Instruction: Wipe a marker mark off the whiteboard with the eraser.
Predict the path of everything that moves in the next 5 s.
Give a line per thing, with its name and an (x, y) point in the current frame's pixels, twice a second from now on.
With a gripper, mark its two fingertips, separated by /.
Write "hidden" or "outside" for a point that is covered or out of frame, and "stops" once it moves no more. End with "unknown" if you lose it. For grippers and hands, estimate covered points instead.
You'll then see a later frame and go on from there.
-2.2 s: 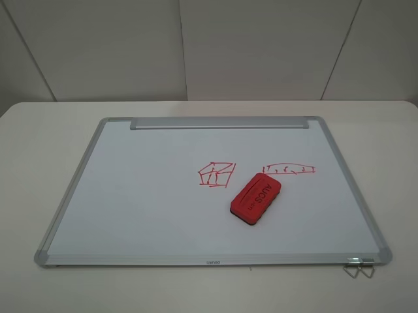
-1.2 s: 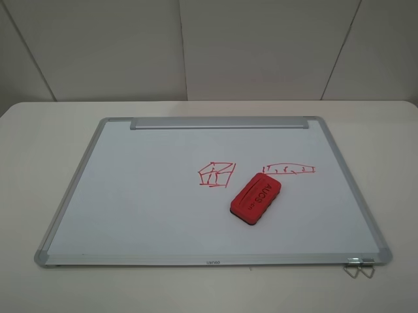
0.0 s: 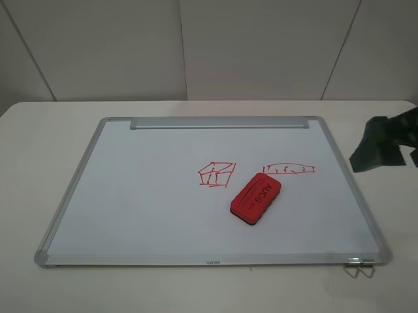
red whiteboard eraser: (255, 199) (255, 199) (255, 199) (255, 199) (255, 199) (255, 196) (254, 184) (253, 172) (247, 162) (208, 169) (190, 173)
black robot gripper: (353, 170)/(417, 166) (287, 173)/(344, 175) (237, 176)/(288, 183) (237, 179)/(285, 190) (237, 182)/(282, 196) (237, 184)/(279, 198) (237, 176)/(276, 183) (237, 168)/(272, 169) (230, 163)/(263, 157) (193, 172)/(222, 161) (176, 177)/(202, 164)

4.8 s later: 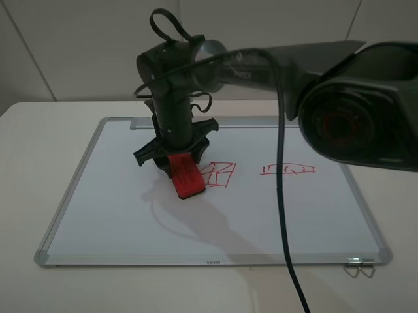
red whiteboard eraser: (185, 173) (198, 173) (211, 172) (217, 175) (220, 179) (211, 179) (181, 173) (255, 179) (323, 203) (339, 215) (335, 218)
black robot gripper: (171, 177)/(197, 164) (184, 177)/(210, 165) (196, 176)/(223, 166) (202, 179)/(229, 168) (204, 185)/(232, 171) (194, 186)/(222, 172) (163, 180)/(192, 166) (235, 183)/(268, 172) (303, 203)/(339, 197) (318, 214)/(357, 209) (313, 216)/(354, 211)

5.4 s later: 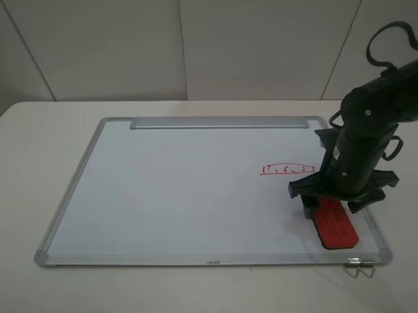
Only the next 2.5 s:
black robot gripper: (309, 218)/(353, 213) (361, 174)/(388, 171) (404, 137)/(417, 137) outside outside outside

